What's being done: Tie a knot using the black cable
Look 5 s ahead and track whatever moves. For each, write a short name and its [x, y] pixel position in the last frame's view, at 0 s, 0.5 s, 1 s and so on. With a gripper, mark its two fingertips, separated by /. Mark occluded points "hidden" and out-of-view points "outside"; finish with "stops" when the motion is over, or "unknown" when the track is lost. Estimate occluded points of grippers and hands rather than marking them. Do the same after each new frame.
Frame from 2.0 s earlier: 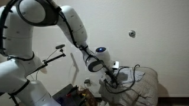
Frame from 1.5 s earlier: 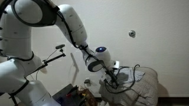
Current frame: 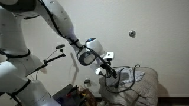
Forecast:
gripper: [116, 78]/[112, 75] [114, 78]/[112, 77] [113, 84]/[110, 82] [115, 86]/[112, 83] [112, 80]/[107, 76] [112, 80]/[105, 75] [115, 84]/[109, 78] [117, 85]/[111, 79] [117, 87]/[111, 81] [119, 88]/[112, 83] [119, 88]/[113, 84]

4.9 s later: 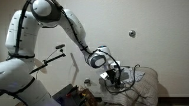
gripper: [119, 88]/[113, 84] [120, 88]/[115, 85] [120, 88]/[115, 85] [120, 87]/[115, 84] [120, 88]/[115, 84] [120, 88]/[115, 85] [119, 88]/[114, 85] [118, 88]/[115, 86] [118, 87]/[116, 86] [119, 80]/[117, 79] [120, 78]/[117, 77]

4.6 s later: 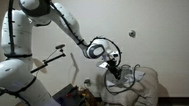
gripper: [120, 79]/[117, 78] [120, 78]/[117, 78] [124, 76]/[122, 75] [129, 77]/[127, 76] [131, 82]/[128, 81] [131, 82]/[129, 81] [134, 86]/[132, 85] [136, 89]/[133, 87] [139, 91]/[133, 87] [141, 91]/[133, 87] [141, 91]/[133, 87]

